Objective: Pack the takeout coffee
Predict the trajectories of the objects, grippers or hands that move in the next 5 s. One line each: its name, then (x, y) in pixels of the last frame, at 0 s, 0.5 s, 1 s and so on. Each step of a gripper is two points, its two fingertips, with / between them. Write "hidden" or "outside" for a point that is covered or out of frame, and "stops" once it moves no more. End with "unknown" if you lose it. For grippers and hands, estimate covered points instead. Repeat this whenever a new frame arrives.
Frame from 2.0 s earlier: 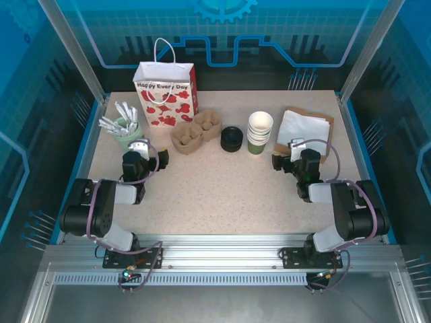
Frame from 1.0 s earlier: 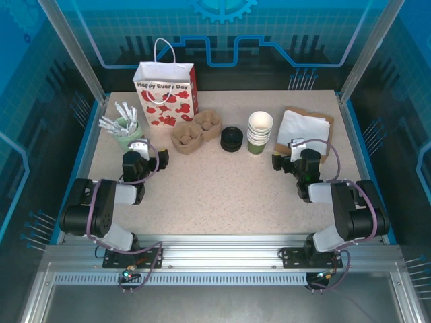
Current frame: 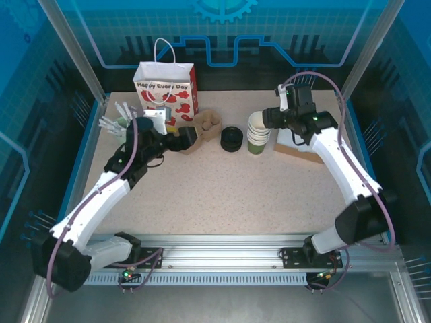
green paper cup: (260, 126) (260, 126) (261, 126) (262, 125) (263, 116) (245, 132) (218, 180) (216, 182) stops
robot's left gripper: (176, 129)/(195, 129) (185, 131)/(204, 133) (186, 132)/(205, 134) (187, 132)/(206, 135) (187, 133)/(206, 135) (178, 140)/(199, 142) (169, 148)/(190, 149) (169, 148)/(190, 149) (190, 140)/(206, 139) (216, 136)/(227, 137) (218, 136)/(228, 137)
robot's right gripper: (268, 116)/(287, 113) (270, 121)/(277, 120) (270, 120)/(273, 120) (272, 119)/(273, 119) (273, 108)/(274, 108) (256, 125)/(257, 125) (226, 169)/(227, 169) (220, 172)/(227, 167) (231, 149)/(244, 142) (255, 145)/(271, 139) (255, 149)/(271, 143)

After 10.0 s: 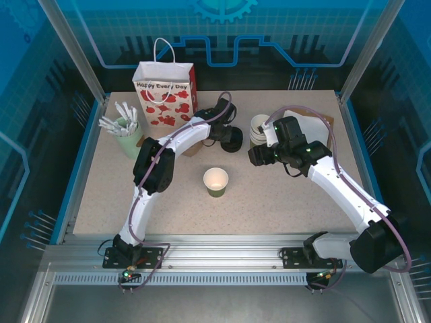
black plastic lid: (232, 137) (232, 137) (232, 135) (232, 133) (232, 132) (223, 127) (215, 123) (213, 126) (213, 128) stops
robot's left gripper: (220, 136)/(224, 137) (221, 136)/(224, 137) (221, 132)/(224, 132) (220, 132)/(224, 132) (221, 131)/(224, 132) (221, 129)/(223, 129) (208, 126)/(209, 126) (210, 127)/(210, 127) (213, 130)/(213, 130) (216, 132)/(216, 132) (216, 132)/(216, 132)
robot's right gripper: (252, 154)/(268, 148) (252, 154)/(268, 148) (252, 154)/(268, 148) (252, 154)/(268, 148) (252, 154)/(269, 148) (252, 154)/(268, 148) (240, 136)/(253, 128) (228, 134)/(232, 122) (220, 140)/(220, 124) (217, 139)/(218, 124) (216, 140)/(217, 125)

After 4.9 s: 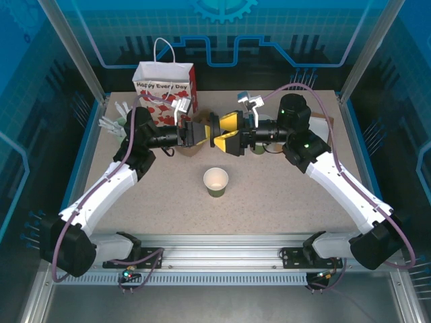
black plastic lid: (214, 129) (215, 130) (230, 145) (220, 172) (217, 178) stops
robot's left gripper: (216, 132)/(216, 132) (217, 133)/(217, 132) (185, 136)/(194, 132) (161, 149)/(177, 145) (158, 151)/(175, 147) (158, 151)/(175, 148) (157, 151)/(174, 147) (157, 151)/(174, 147) (157, 151)/(174, 147) (153, 163)/(170, 158) (153, 167)/(170, 161)
robot's right gripper: (216, 140)/(217, 125) (216, 137)/(218, 127) (228, 151)/(237, 142) (216, 182)/(227, 172) (214, 182)/(223, 171) stops

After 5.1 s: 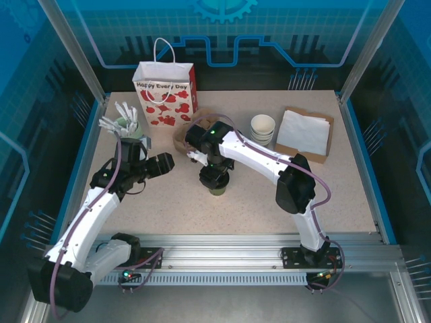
robot's left gripper: (153, 166)/(170, 161) (155, 166)/(172, 160) (161, 164)/(178, 159) (190, 171)/(206, 169) (198, 170)/(209, 169) (199, 171)/(209, 170) (196, 169)/(208, 167) (180, 145)/(195, 143) (171, 129)/(189, 128) (179, 133)/(196, 132) (181, 154)/(195, 151)
robot's right gripper: (213, 185)/(224, 170) (212, 182)/(223, 167) (210, 179)/(223, 163) (225, 172)/(239, 164) (221, 173)/(233, 167) (221, 174)/(229, 170) (219, 170)/(231, 165) (218, 169)/(231, 155) (217, 173)/(232, 156) (214, 176)/(230, 159) (211, 176)/(227, 160)

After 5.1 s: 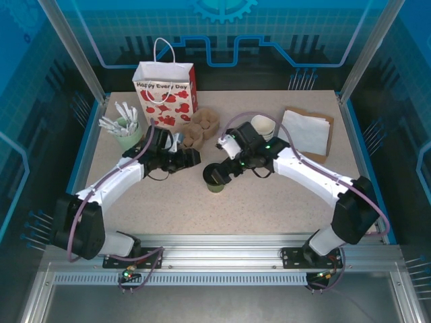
green paper cup: (215, 178) (215, 178) (219, 180) (233, 183) (246, 183) stops
black plastic lid: (215, 174) (215, 174) (219, 175) (234, 178) (246, 179) stops
robot's left gripper: (187, 165)/(200, 160) (201, 175)/(212, 170) (207, 177)/(217, 174) (224, 181)/(234, 179) (226, 168)/(238, 167) (190, 125)/(205, 130) (192, 123)/(202, 128) (192, 126)/(201, 131) stops
robot's right gripper: (216, 175)/(233, 161) (225, 174)/(242, 161) (228, 174)/(245, 162) (241, 167)/(259, 157) (252, 161)/(272, 153) (243, 162)/(263, 151) (240, 164)/(259, 153) (236, 166)/(255, 155) (233, 170)/(252, 158) stops

